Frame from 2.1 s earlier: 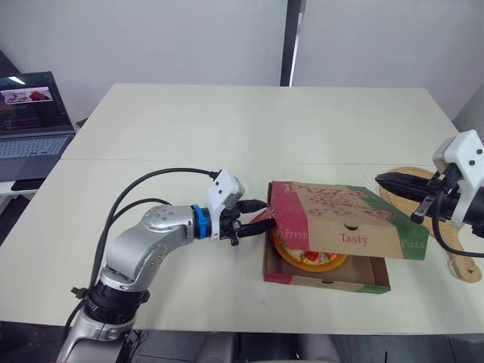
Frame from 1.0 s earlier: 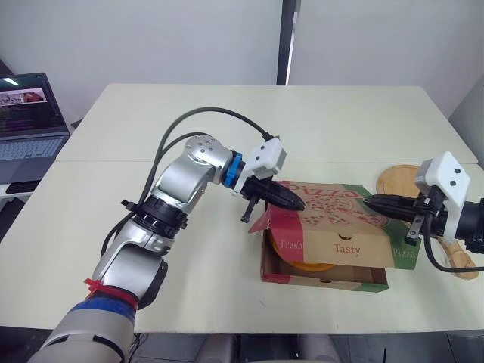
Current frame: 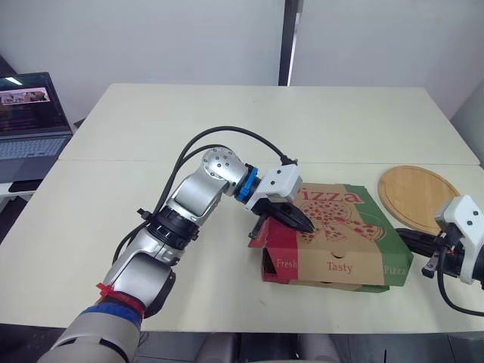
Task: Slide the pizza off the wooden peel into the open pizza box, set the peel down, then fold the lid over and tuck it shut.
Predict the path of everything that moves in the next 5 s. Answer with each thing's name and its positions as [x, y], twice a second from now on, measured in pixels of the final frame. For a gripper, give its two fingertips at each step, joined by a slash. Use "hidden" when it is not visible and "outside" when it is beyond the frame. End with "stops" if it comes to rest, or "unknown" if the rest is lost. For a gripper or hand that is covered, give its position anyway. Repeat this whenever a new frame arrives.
left gripper: [314, 228]/[312, 231] [317, 233]/[315, 236] [320, 237]/[318, 240] [323, 240]/[322, 243] [324, 242]/[322, 245] [322, 247]/[320, 250] [320, 249]/[319, 252] [320, 248]/[319, 252] [320, 248]/[318, 252] [319, 248]/[317, 251] [297, 221]/[296, 224]
right gripper: [396, 229]/[396, 232] [394, 230]/[388, 250] [393, 231]/[380, 268] [378, 241]/[369, 278] [374, 234]/[366, 271] [396, 225]/[383, 258] [406, 227]/[393, 253] [398, 247]/[391, 260] [398, 250]/[397, 255] [412, 227]/[413, 230] [355, 233]/[355, 236]

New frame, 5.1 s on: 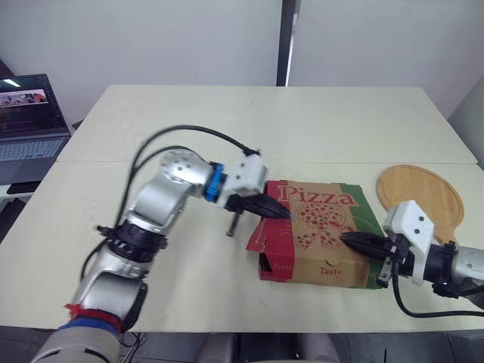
left gripper: [292, 214]/[290, 217] [256, 221]/[255, 224] [270, 228]/[268, 232] [288, 224]/[286, 228] [304, 224]/[302, 227] [309, 228]/[308, 231] [311, 236]/[309, 239] [310, 245]/[309, 248] [307, 247]/[306, 250] stops
right gripper: [340, 235]/[340, 238] [332, 236]/[333, 239] [330, 234]/[331, 237] [333, 234]/[332, 238] [343, 227]/[338, 241] [357, 230]/[348, 268] [355, 228]/[346, 269] [353, 231]/[343, 270] [391, 210]/[372, 243] [409, 243]/[405, 248] [407, 245]/[405, 248]

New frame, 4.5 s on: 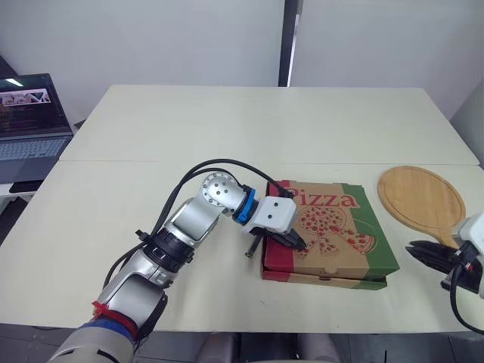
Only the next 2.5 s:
left gripper: [306, 246]/[305, 249] [306, 245]/[304, 248] [302, 245]/[300, 248] [287, 248]/[285, 251] [275, 228]/[274, 231] [212, 206]/[212, 209]
right gripper: [409, 243]/[405, 248] [407, 245]/[405, 248] [393, 247]/[393, 249] [346, 250]/[346, 253] [350, 249]/[351, 252] [403, 226]/[404, 229]

